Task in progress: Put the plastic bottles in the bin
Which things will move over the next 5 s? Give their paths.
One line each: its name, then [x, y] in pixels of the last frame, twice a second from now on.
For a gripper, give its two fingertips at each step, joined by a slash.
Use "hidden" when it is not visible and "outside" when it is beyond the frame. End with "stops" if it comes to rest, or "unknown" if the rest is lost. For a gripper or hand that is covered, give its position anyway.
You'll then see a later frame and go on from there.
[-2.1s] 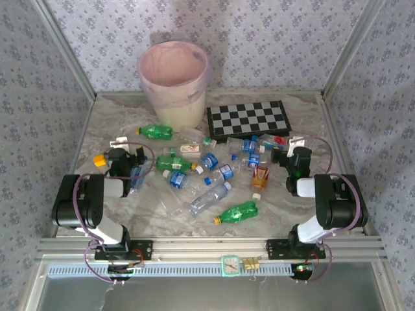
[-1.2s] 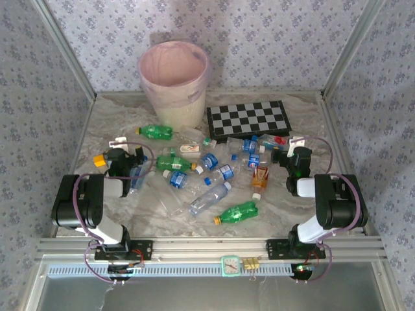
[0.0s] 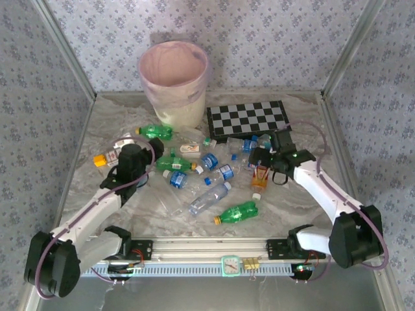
amber tea bottle with white cap: [259, 181] [259, 181] [260, 180] [261, 165] [244, 151] [232, 150] [227, 142] [212, 121] [195, 94] [167, 46] [168, 67]
robot's left gripper: [137, 151]/[156, 140] [167, 154]/[187, 148] [176, 150]/[196, 144] [186, 145]/[206, 143] [216, 148]/[231, 153] [227, 149]/[241, 156] [234, 152]/[241, 154] [221, 150]/[229, 153] [190, 87]/[200, 89] [160, 46]/[171, 46] [164, 71]/[175, 70]
robot's right gripper: [255, 158]/[276, 164] [253, 169]/[271, 173] [255, 172]/[268, 176] [257, 156]/[268, 160] [238, 138]/[247, 143] [231, 140]/[239, 145] [230, 139]/[241, 144] [243, 132]/[257, 141] [247, 141]/[265, 153] [243, 146]/[262, 156] [246, 151]/[265, 161]

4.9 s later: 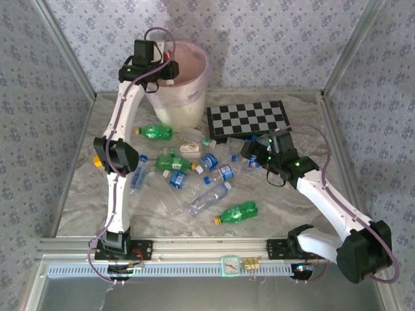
clear bottle with red flower label: [270, 142] [270, 142] [270, 142] [270, 142] [270, 142] [271, 142] [272, 142] [274, 141] [280, 140] [281, 136] [259, 131]
robot's left gripper: [164, 69]/[175, 69] [161, 68]/[178, 66] [164, 55]/[187, 57] [169, 116]/[190, 117] [172, 151]/[191, 148] [175, 152]/[195, 148] [173, 149]/[192, 145] [170, 147]/[190, 144] [170, 148]/[190, 145] [175, 144]/[195, 143] [203, 140]/[218, 143]
robot's right gripper: [245, 150]/[264, 160] [249, 153]/[269, 163] [258, 152]/[278, 164] [270, 141]/[286, 156] [270, 134]/[283, 150] [271, 132]/[279, 150] [275, 134]/[281, 151] [277, 136]/[280, 150] [284, 134]/[286, 147] [291, 128]/[295, 139] [256, 125]/[263, 131]

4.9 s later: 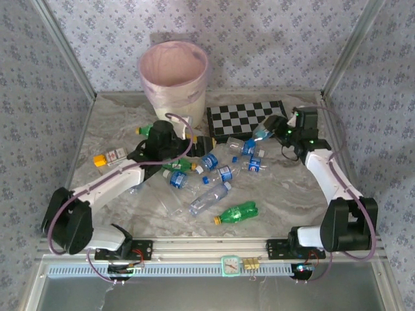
clear bottle with red flower label: [265, 130] [235, 135] [230, 136] [224, 137] [216, 135] [186, 78] [172, 53] [171, 64] hidden hidden hidden
robot's left gripper: [197, 138]/[214, 141] [218, 146]/[231, 149] [220, 149]/[232, 152] [222, 147]/[229, 148] [210, 149]/[219, 151] [179, 84]/[190, 85] [163, 54]/[175, 54] [165, 71]/[178, 71] [160, 69]/[180, 69] [136, 100]/[161, 100] [122, 163]/[146, 156]
robot's right gripper: [266, 123]/[273, 130] [232, 132]/[239, 136] [225, 135]/[232, 138] [222, 134]/[232, 138] [245, 118]/[259, 128] [244, 131]/[259, 143] [243, 134]/[259, 145] [244, 138]/[261, 149] [244, 140]/[261, 151] [243, 141]/[259, 151] [239, 143]/[256, 153]

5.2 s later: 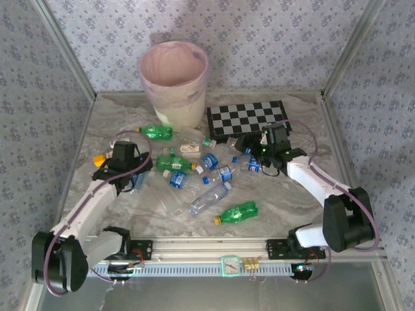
clear water bottle with blue cap: [136, 176] [136, 176] [137, 176] [139, 174] [135, 162] [129, 124] [136, 78] [158, 47] [172, 63] hidden hidden
robot's left gripper: [122, 165]/[145, 158] [125, 173]/[147, 166] [128, 179]/[149, 172] [133, 177]/[146, 173] [132, 171]/[143, 167] [123, 131]/[134, 127] [132, 72]/[143, 70] [154, 51]/[164, 48] [170, 68]/[181, 67] [168, 67]/[185, 66] [171, 89]/[192, 91]
robot's right gripper: [237, 145]/[254, 155] [237, 145]/[254, 154] [237, 145]/[255, 155] [238, 145]/[255, 155] [238, 145]/[255, 155] [237, 144]/[254, 154] [238, 145]/[255, 154] [242, 142]/[259, 152] [245, 144]/[263, 154] [247, 147]/[265, 158] [249, 157]/[269, 165]

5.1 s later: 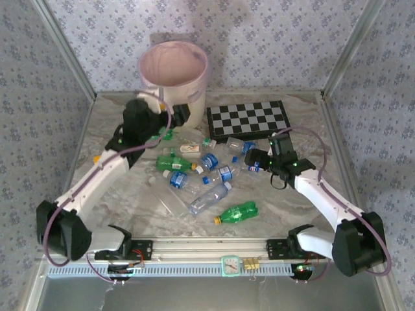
clear Pepsi bottle with blue cap: [253, 165] [253, 165] [252, 167] [248, 170] [249, 171] [247, 161] [231, 148] [216, 146] [209, 150] [205, 149] [195, 143]
robot's left gripper: [166, 105]/[187, 105] [175, 145]/[193, 141] [182, 148]/[200, 143] [182, 148]/[200, 142] [179, 149]/[197, 143] [179, 149]/[197, 143] [194, 142]/[210, 138] [200, 143]/[215, 138] [202, 141]/[212, 137] [203, 139]/[211, 136] [186, 134]/[193, 130]
robot's right gripper: [249, 157]/[270, 163] [242, 153]/[263, 152] [243, 162]/[264, 162] [241, 171]/[260, 171] [243, 176]/[257, 175] [244, 167]/[254, 166] [227, 152]/[235, 150] [209, 153]/[217, 150] [204, 156]/[211, 152] [201, 158]/[212, 152] [204, 155]/[220, 146]

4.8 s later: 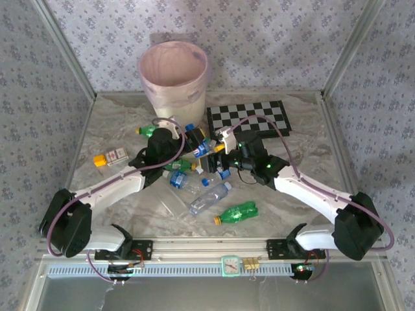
clear Pepsi bottle with blue cap: [202, 147] [180, 119] [165, 67] [160, 52] hidden hidden hidden hidden hidden hidden hidden
green bottle with yellow cap: [237, 213] [237, 213] [237, 213] [237, 213] [237, 213] [237, 213] [237, 213] [237, 213] [236, 213] [239, 208] [240, 175]
robot's left gripper: [195, 136]/[202, 132] [175, 109]/[185, 107] [154, 43]/[167, 43] [160, 47]/[172, 46] [159, 63]/[180, 61] [168, 67]/[192, 68] [171, 135]/[191, 133] [176, 148]/[196, 146] [175, 150]/[195, 147] [171, 148]/[191, 144] [155, 147]/[174, 139]
robot's right gripper: [200, 159]/[215, 150] [216, 149]/[235, 144] [222, 150]/[242, 147] [231, 152]/[250, 150] [236, 155]/[257, 155] [244, 161]/[264, 168] [245, 192]/[265, 203] [234, 204]/[253, 216] [232, 201]/[247, 212] [236, 198]/[245, 205] [240, 166]/[249, 172]

